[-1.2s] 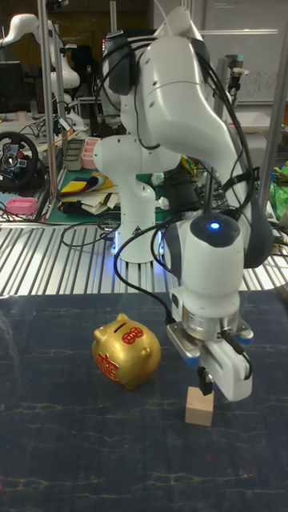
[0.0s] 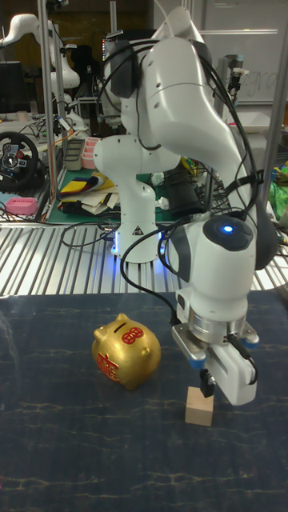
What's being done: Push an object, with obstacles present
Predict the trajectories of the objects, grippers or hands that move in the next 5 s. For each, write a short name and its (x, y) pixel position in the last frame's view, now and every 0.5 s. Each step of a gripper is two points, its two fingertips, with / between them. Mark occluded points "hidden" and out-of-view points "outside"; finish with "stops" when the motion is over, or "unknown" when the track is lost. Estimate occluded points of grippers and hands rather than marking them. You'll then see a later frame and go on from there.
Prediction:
wooden cube: (200, 406) (200, 406) (200, 406) (200, 406) (200, 406) (199, 401) (199, 396) (198, 391) (195, 385) (193, 379) (192, 376)
robot gripper: (205, 391)/(208, 396) (205, 391)/(209, 395) (206, 396)/(210, 400) (207, 409)/(211, 413) (208, 419)/(212, 424) (205, 414)/(209, 419) (202, 409)/(205, 414) (199, 403)/(203, 408) (198, 396)/(201, 401) (196, 389)/(200, 393) (196, 386)/(199, 391)

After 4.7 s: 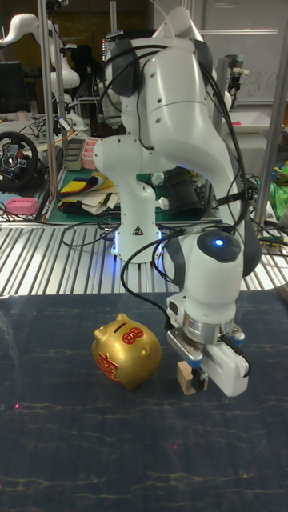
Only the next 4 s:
wooden cube: (192, 376) (192, 376) (192, 376) (190, 372) (187, 365) (185, 359) (184, 358) stops
robot gripper: (196, 386)/(199, 391) (196, 386)/(199, 391) (196, 386)/(199, 391) (195, 382)/(198, 386) (193, 374)/(197, 379) (191, 366)/(195, 370) (188, 355)/(191, 359) (184, 344)/(188, 347) (183, 340)/(187, 342)

